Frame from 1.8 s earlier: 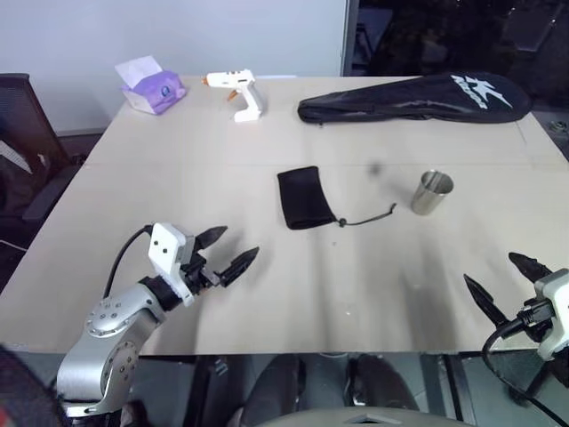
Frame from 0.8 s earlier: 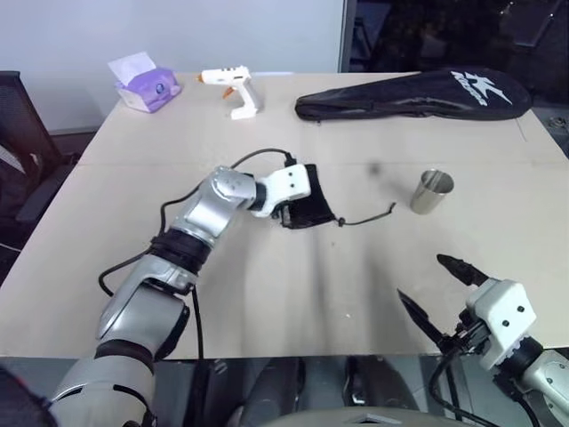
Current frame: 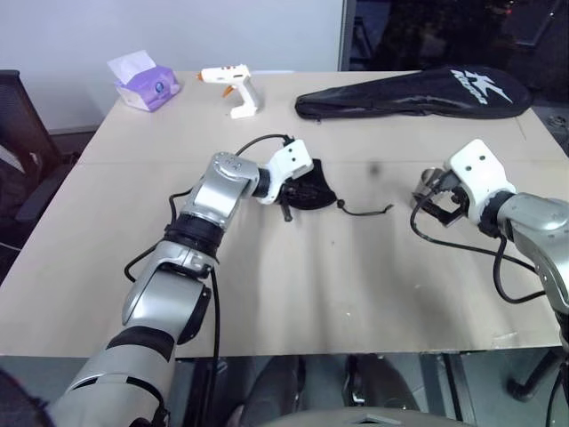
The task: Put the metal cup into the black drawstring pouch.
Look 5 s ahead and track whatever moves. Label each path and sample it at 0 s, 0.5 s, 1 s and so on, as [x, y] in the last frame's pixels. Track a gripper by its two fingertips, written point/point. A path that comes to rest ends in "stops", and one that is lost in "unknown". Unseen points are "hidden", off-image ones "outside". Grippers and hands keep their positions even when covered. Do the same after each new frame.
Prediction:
black drawstring pouch: [307, 185] [303, 181] [310, 176] [314, 172] [300, 182] [283, 192] [276, 193] [280, 168] [286, 164] [291, 161] [295, 163]
metal cup: [432, 192] [430, 189] [359, 186] [340, 196] [339, 199] [326, 192] [318, 205] [304, 204] [305, 195] [306, 186] [306, 183]
left gripper: [321, 189]/[321, 194] [320, 184]/[320, 189] [334, 184]/[334, 189] [343, 187]/[343, 192] [330, 192]/[330, 196] [310, 192]/[310, 197] [307, 189]/[307, 194] [313, 188]/[313, 192] [318, 178]/[319, 182] [324, 168]/[324, 172] [327, 165]/[328, 170]
right gripper: [413, 194]/[442, 181] [415, 194]/[437, 180] [341, 188]/[354, 177] [323, 199]/[338, 187] [318, 200]/[334, 190] [301, 191]/[317, 185] [295, 201]/[310, 195] [284, 206]/[301, 194] [287, 199]/[305, 186] [290, 193]/[309, 178] [291, 192]/[311, 176]

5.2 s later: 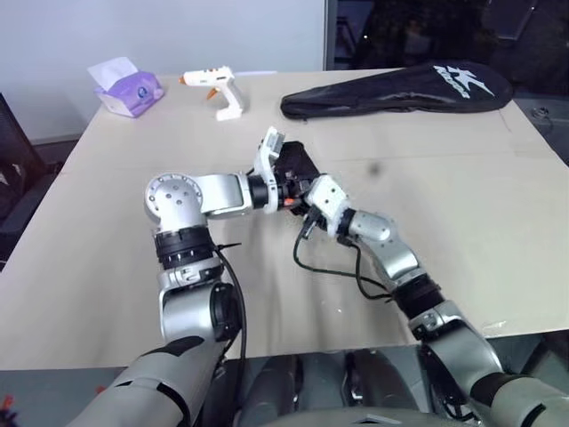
black drawstring pouch: [293, 175] [297, 195] [299, 204] [296, 203] [294, 202] [295, 203] [293, 198] [287, 187] [288, 196] [284, 181] [285, 186]
metal cup: [303, 191] [309, 205] [313, 204] [312, 206] [310, 206] [311, 206] [306, 202] [293, 193] [293, 199] [285, 181] [287, 187]
left gripper: [325, 176]/[326, 181] [327, 185]/[328, 189] [318, 184]/[319, 189] [320, 188]/[321, 193] [322, 192]/[323, 197] [323, 193]/[323, 197] [319, 190]/[320, 194] [314, 187]/[315, 191] [310, 181]/[311, 185] [304, 161]/[305, 165] [299, 170]/[300, 175]
right gripper: [289, 200]/[309, 184] [292, 216]/[312, 195] [299, 230]/[319, 195] [299, 224]/[316, 198] [299, 222]/[317, 199] [303, 224]/[322, 201] [303, 216]/[317, 205] [290, 208]/[302, 196] [299, 224]/[314, 198] [304, 203]/[324, 182] [332, 183]/[336, 177]

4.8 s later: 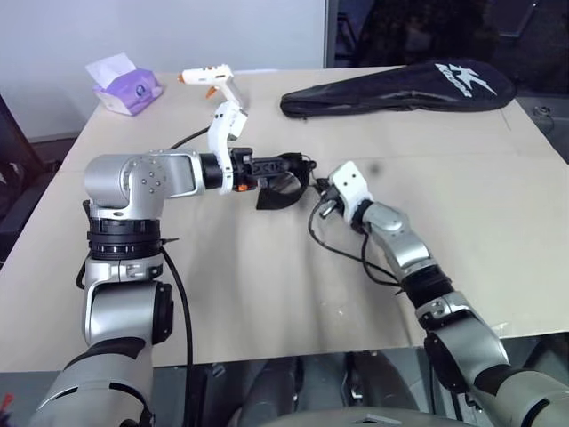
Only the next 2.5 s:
black drawstring pouch: [284, 181] [288, 193] [329, 194] [345, 195] [335, 201] [328, 201]
metal cup: [285, 182] [289, 195] hidden hidden hidden hidden
left gripper: [303, 162]/[304, 166] [293, 182]/[293, 189] [348, 154]/[356, 166] [379, 149]/[383, 159] [369, 176]/[372, 184] [305, 185]/[318, 198]
right gripper: [314, 186]/[318, 180] [359, 178]/[363, 173] [373, 140]/[377, 135] [377, 124]/[382, 119] [437, 138]/[441, 132] [457, 220]/[484, 206]

